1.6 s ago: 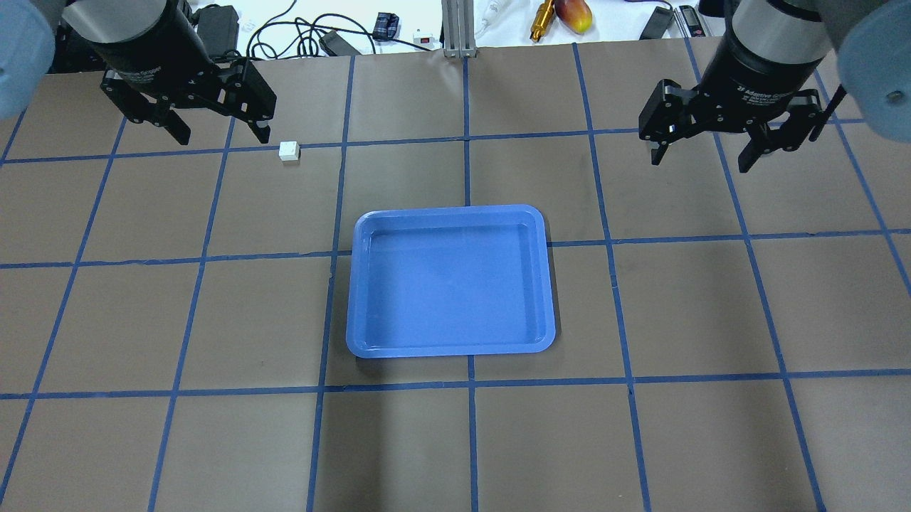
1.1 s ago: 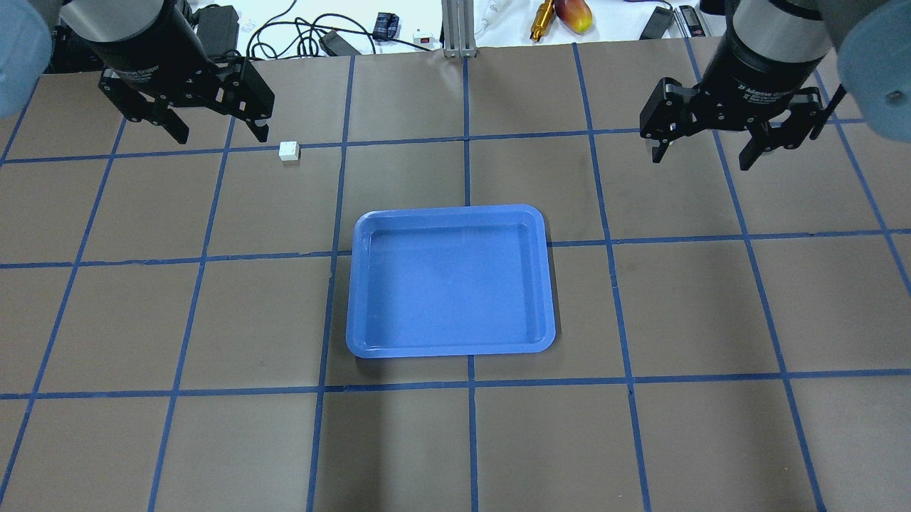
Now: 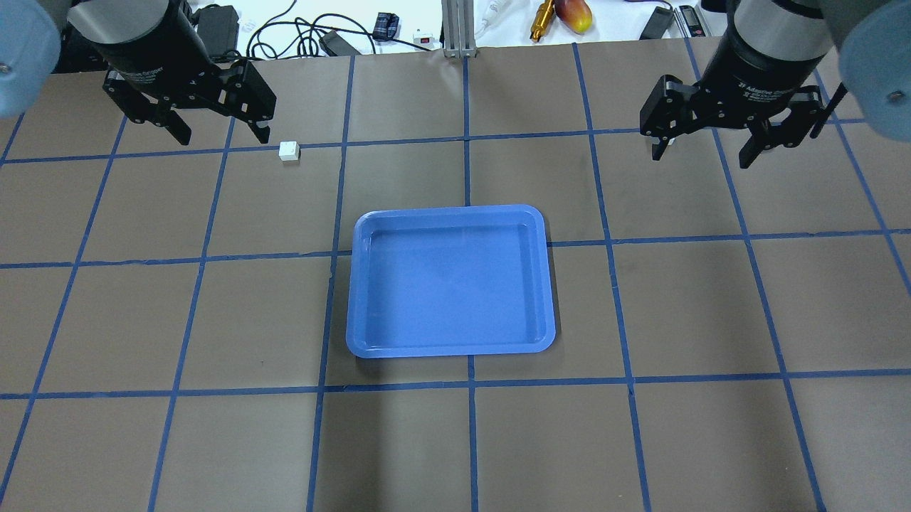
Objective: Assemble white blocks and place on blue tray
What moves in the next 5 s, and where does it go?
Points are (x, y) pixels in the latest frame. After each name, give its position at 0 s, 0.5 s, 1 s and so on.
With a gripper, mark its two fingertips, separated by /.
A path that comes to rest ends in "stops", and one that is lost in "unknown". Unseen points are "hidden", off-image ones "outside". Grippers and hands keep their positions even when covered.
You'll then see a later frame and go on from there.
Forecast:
robot's left gripper: (193, 140)/(264, 138) (191, 136)/(261, 133) (197, 135)/(266, 132) (203, 139)/(271, 137) (221, 139)/(283, 139) (232, 115)/(286, 117) (218, 134)/(269, 133) (240, 145)/(286, 145) (253, 140)/(298, 136) (272, 145)/(315, 142) (269, 146)/(312, 144)
robot's right gripper: (657, 156)/(737, 163) (658, 154)/(737, 161) (689, 142)/(766, 144) (711, 134)/(780, 134) (710, 131)/(761, 117) (712, 131)/(755, 115) (712, 133)/(745, 106) (719, 148)/(742, 117) (722, 139)/(734, 103) (703, 139)/(710, 103) (701, 142)/(701, 104)

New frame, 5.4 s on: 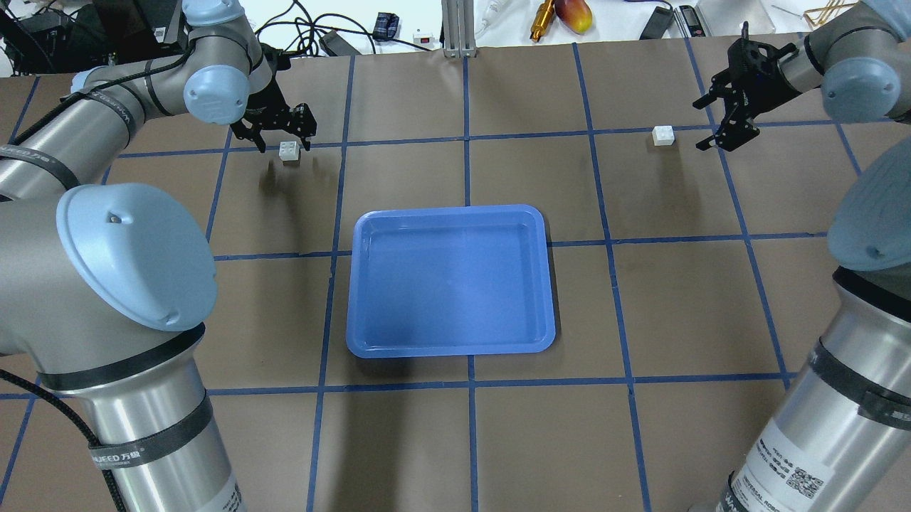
white block: (289, 151) (289, 151) (289, 150) (288, 145) (315, 171) (369, 224) (413, 272) (432, 292) stops
robot's left gripper: (266, 150)/(307, 148) (268, 152)/(304, 151) (276, 155)/(299, 154) (278, 153)/(294, 152) (308, 165)/(326, 164) (366, 233)/(386, 233) (407, 280)/(427, 279) (426, 298)/(445, 297) stops
robot's right gripper: (699, 146)/(696, 108) (695, 155)/(688, 118) (693, 150)/(688, 112) (692, 148)/(688, 111) (691, 146)/(687, 109) (690, 146)/(686, 109) (688, 145)/(684, 108) (682, 148)/(677, 110) (681, 153)/(675, 117) (678, 159)/(671, 124) (675, 159)/(669, 126)

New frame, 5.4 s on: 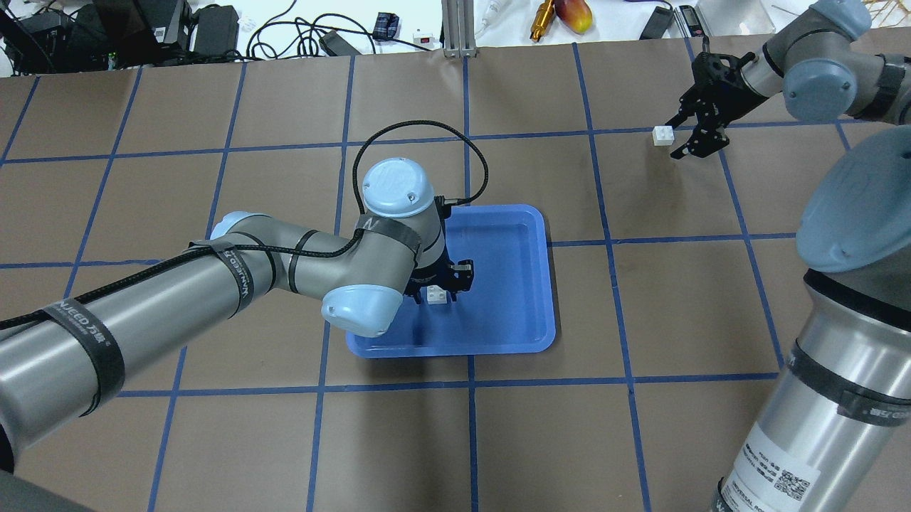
white block: (663, 135) (663, 139) (657, 135) (631, 116) (580, 148) (544, 206) (504, 249) (488, 274) (474, 284) (463, 291) (459, 293)
robot's left gripper: (423, 299)/(451, 297) (396, 273)/(445, 267) (372, 278)/(424, 274) (374, 277)/(422, 273) (392, 285)/(404, 284) (401, 302)/(401, 301) (408, 296)/(409, 295) (416, 299)/(417, 299) (420, 307)/(420, 307) stops
robot's right gripper: (674, 156)/(669, 127) (673, 146)/(671, 132) (668, 143)/(666, 130) (637, 123)/(637, 110) (587, 155)/(586, 141) (558, 216)/(557, 199) (514, 261)/(513, 242) (498, 285)/(497, 266) (481, 295)/(480, 276) (472, 301)/(471, 283) (469, 303)/(469, 285)

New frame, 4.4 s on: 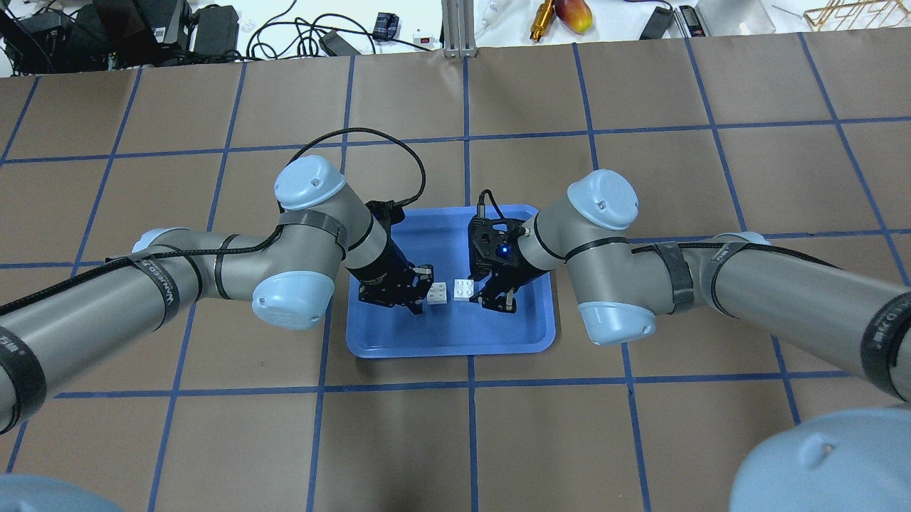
robot's right gripper: (474, 299)/(473, 281) (470, 303)/(469, 285) (468, 304)/(467, 286) (465, 306)/(464, 288) (465, 306)/(464, 288) (464, 307)/(464, 288) (465, 310)/(465, 285) (466, 311)/(471, 270) (484, 280)/(505, 238) (518, 248)/(554, 216) (565, 186)/(618, 171)

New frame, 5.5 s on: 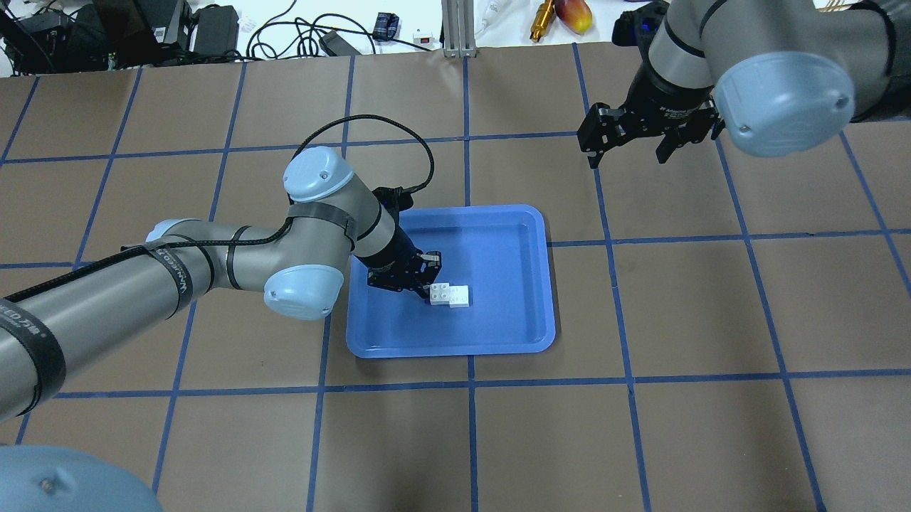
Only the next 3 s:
robot's left gripper: (427, 294)/(428, 294) (425, 287)/(426, 287) (399, 264)/(399, 264) (353, 240)/(354, 240) (302, 224)/(318, 225) (221, 178)/(289, 180) (197, 163)/(273, 165)
robot's right gripper: (595, 163)/(658, 159) (618, 145)/(689, 154) (650, 162)/(728, 177) (654, 169)/(733, 182) stops

